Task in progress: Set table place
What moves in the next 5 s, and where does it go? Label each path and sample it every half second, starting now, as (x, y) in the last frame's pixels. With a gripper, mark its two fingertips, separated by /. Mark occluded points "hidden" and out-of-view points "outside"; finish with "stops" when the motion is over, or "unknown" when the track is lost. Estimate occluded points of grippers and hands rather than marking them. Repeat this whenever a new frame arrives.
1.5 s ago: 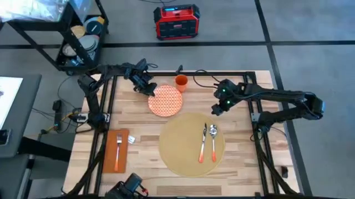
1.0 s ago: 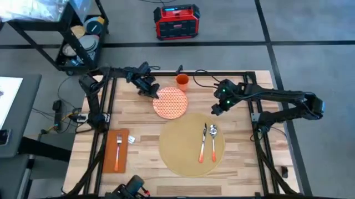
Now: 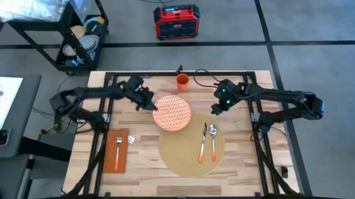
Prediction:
orange patterned plate: (172, 113) (176, 121) (180, 130) (184, 139) stops
left gripper: (158, 109)/(156, 111) (161, 118)/(160, 119) (165, 127)/(163, 128) (169, 136)/(167, 137) (169, 137)/(167, 138) (169, 137)/(167, 138) (169, 137)/(167, 139) (169, 137)/(166, 138) (170, 136)/(166, 138) (163, 136)/(160, 138) (147, 136)/(144, 137)

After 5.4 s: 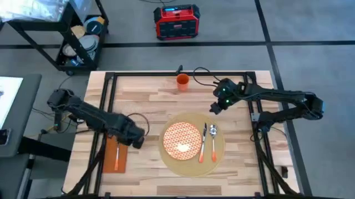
orange folded napkin: (116, 151) (116, 151) (123, 149) (139, 146) (148, 143) stops
fork with orange handle: (118, 152) (118, 152) (124, 151) (141, 147) (150, 144) stops
orange cup: (183, 82) (183, 82) (183, 82) (183, 82) (183, 82) (183, 82) (183, 82) (183, 82) (185, 84) (188, 86) (192, 89)
left gripper: (133, 144)/(128, 144) (124, 150)/(116, 150) (128, 147)/(123, 147) (143, 143)/(139, 142) (153, 139)/(148, 139) (153, 137)/(147, 137) (152, 120)/(146, 120) (151, 110)/(144, 110) stops
right gripper: (210, 111)/(215, 113) (210, 111)/(215, 113) (210, 111)/(215, 114) (210, 112)/(215, 114) (210, 112)/(215, 114) (209, 111)/(215, 114) (202, 97)/(207, 101) (188, 81)/(192, 86) (183, 80)/(187, 84) (186, 84)/(189, 88) (190, 89)/(192, 91)

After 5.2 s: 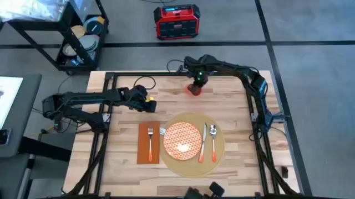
orange cup: (194, 90) (207, 98) (211, 102) (214, 104) (216, 107) stops
left gripper: (150, 110)/(143, 111) (150, 110)/(143, 111) (150, 110)/(143, 110) (150, 110)/(143, 110) (150, 109)/(143, 110) (155, 100)/(152, 101) (160, 97)/(159, 98) (159, 102)/(158, 104) (154, 100)/(153, 102) stops
right gripper: (191, 91)/(193, 93) (202, 99)/(205, 100) (206, 102)/(209, 103) (208, 105)/(213, 105) (210, 108)/(216, 108) (211, 103)/(215, 105) (213, 103)/(214, 108) (217, 111)/(217, 115) (223, 110)/(223, 114) (222, 111)/(222, 116) (221, 112)/(221, 116)

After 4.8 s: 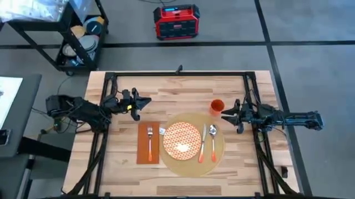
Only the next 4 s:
left gripper: (151, 98)/(151, 101) (154, 101)/(153, 103) (148, 114)/(147, 116) (142, 117)/(142, 118) (139, 121)/(139, 122) stops

